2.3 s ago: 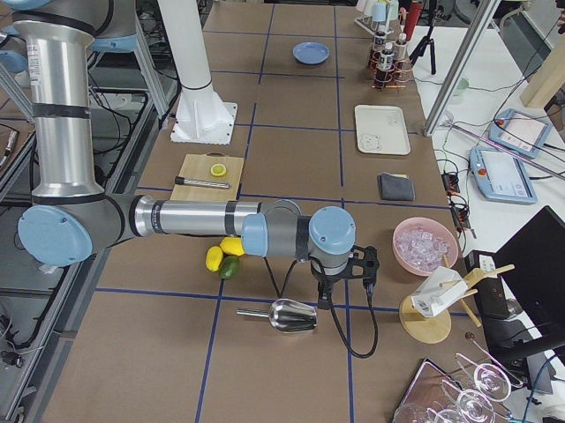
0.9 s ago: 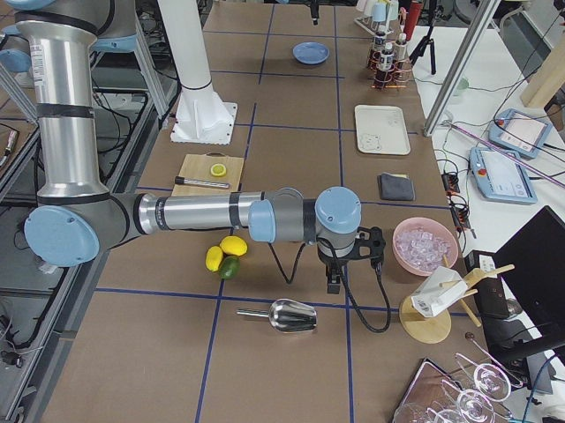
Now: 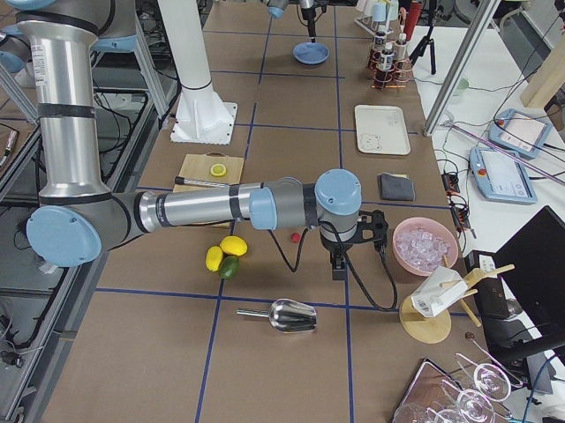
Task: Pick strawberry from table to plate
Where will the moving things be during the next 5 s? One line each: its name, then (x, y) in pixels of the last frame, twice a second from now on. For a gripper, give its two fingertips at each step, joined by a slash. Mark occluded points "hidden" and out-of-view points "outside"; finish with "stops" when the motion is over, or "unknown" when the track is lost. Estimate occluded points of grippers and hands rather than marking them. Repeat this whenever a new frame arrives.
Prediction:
blue plate: (311, 53) (310, 53) (310, 54) (313, 51) (324, 54) (334, 66) (305, 110) (298, 118) (294, 121) (290, 125) (291, 125)
robot's left gripper: (313, 37)/(312, 43) (312, 41)/(311, 46) (311, 45)/(310, 47) (310, 44)/(310, 45) (331, 36)/(331, 36) (327, 57)/(328, 57) (295, 102)/(295, 102) (284, 113)/(284, 113) (284, 112)/(284, 113) (289, 109)/(290, 110) (299, 96)/(305, 100)
robot's right gripper: (336, 241)/(338, 273) (337, 241)/(339, 273) (337, 241)/(339, 273) (336, 243)/(338, 275) (337, 243)/(339, 275) (336, 242)/(339, 273) (336, 232)/(338, 262) (332, 195)/(331, 221) (327, 186)/(325, 211) (323, 187)/(321, 211) (315, 191)/(313, 215)

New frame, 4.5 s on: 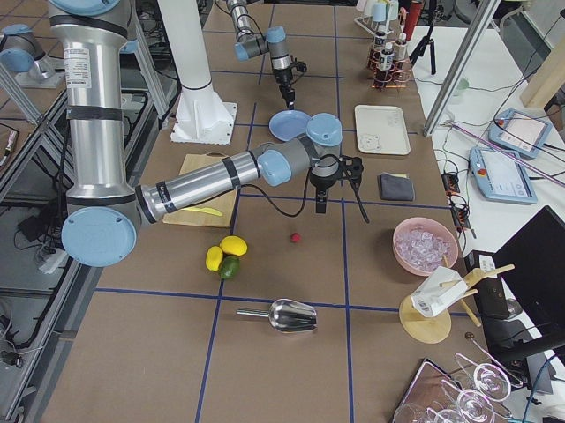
small red strawberry: (295, 237) hidden hidden hidden hidden hidden hidden hidden (301, 206) (301, 167) (301, 127)
robot's left gripper: (289, 109)/(290, 110) (299, 96)/(305, 100) (308, 81)/(313, 87) (312, 76)/(316, 82) (312, 75)/(316, 81) (312, 75)/(316, 81) (312, 75)/(316, 81) (312, 75)/(316, 81) (316, 72)/(318, 79) (325, 58)/(326, 67) (329, 43)/(327, 53)
robot's right gripper: (323, 187)/(321, 211) (315, 191)/(313, 215) (301, 208)/(300, 230) (298, 222)/(298, 244) (300, 223)/(300, 243) (297, 227)/(297, 243) (296, 230)/(296, 243) (298, 233)/(297, 240) (309, 200)/(310, 207) (322, 144)/(322, 151) (306, 118)/(305, 124)

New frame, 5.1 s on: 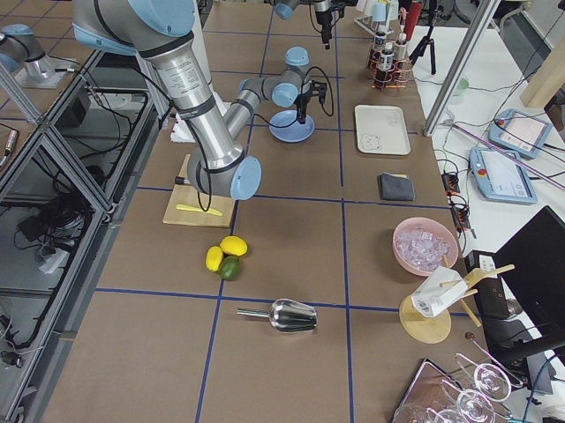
robot's left gripper: (329, 41)/(327, 50) (330, 27)/(326, 37) (330, 25)/(326, 35) (330, 24)/(327, 34) (333, 14)/(328, 24) outside/(322, 4) outside outside/(312, 0) stops
robot's right gripper: (304, 118)/(303, 124) (297, 120)/(297, 125) (295, 124)/(295, 129) (297, 116)/(295, 128) (312, 110)/(311, 123) (332, 141)/(337, 158) (323, 195)/(330, 219) (313, 251)/(319, 282) (315, 261)/(320, 293) (321, 264)/(325, 297) (323, 269)/(326, 301)

